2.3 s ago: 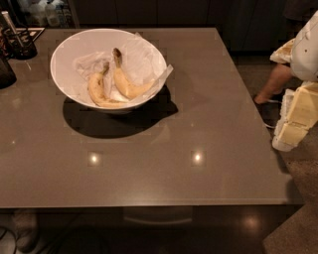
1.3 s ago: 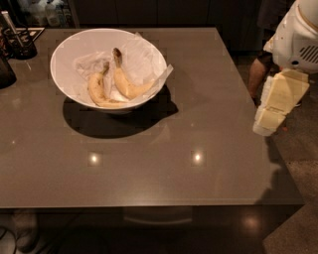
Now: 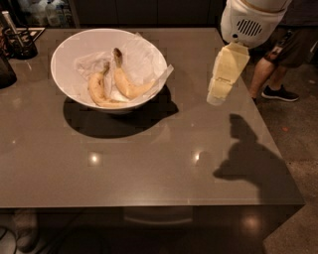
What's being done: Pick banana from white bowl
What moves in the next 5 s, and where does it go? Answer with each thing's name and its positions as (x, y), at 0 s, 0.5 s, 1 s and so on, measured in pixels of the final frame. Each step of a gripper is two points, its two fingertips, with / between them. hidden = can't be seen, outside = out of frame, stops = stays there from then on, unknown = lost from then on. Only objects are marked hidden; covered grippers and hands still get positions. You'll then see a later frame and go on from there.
robot gripper with yellow fingers: (215, 103)/(215, 97) (198, 98)/(199, 92) (180, 94)/(182, 88) (157, 83)/(159, 77) (134, 71)/(137, 67) (127, 72)/(136, 63) (124, 72)/(140, 58) (125, 70)/(140, 55) (124, 73)/(138, 58) (121, 78)/(135, 63) (121, 84)/(134, 68)

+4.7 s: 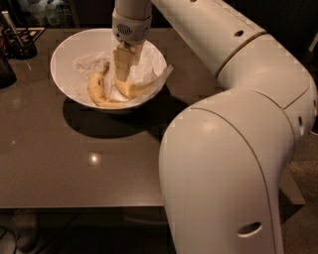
yellow banana: (128, 83) (128, 83) (128, 83) (128, 83) (128, 83) (128, 83) (128, 83) (126, 83) (126, 81) (127, 78) (128, 75)
robot gripper with yellow fingers: (121, 80)/(135, 64) (122, 85)/(135, 69) (123, 90)/(136, 73) (123, 94)/(135, 77) (123, 98)/(135, 80) (124, 100)/(135, 83) (126, 100)/(134, 86) (127, 99)/(133, 89) (127, 97)/(132, 87) (127, 94)/(132, 84) (127, 91)/(132, 81)

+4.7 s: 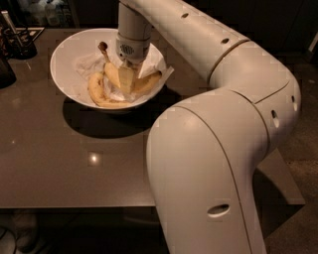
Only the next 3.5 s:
yellow banana: (128, 77) (128, 73) (128, 70) (132, 69) (144, 76) (144, 76) (150, 83) (157, 93)
robot gripper with yellow fingers: (127, 93)/(132, 83) (127, 90)/(131, 80) (126, 87)/(131, 76) (130, 87)/(135, 76) (141, 94)/(146, 83) (140, 95)/(145, 83) (144, 102)/(150, 90) (149, 113)/(155, 100)

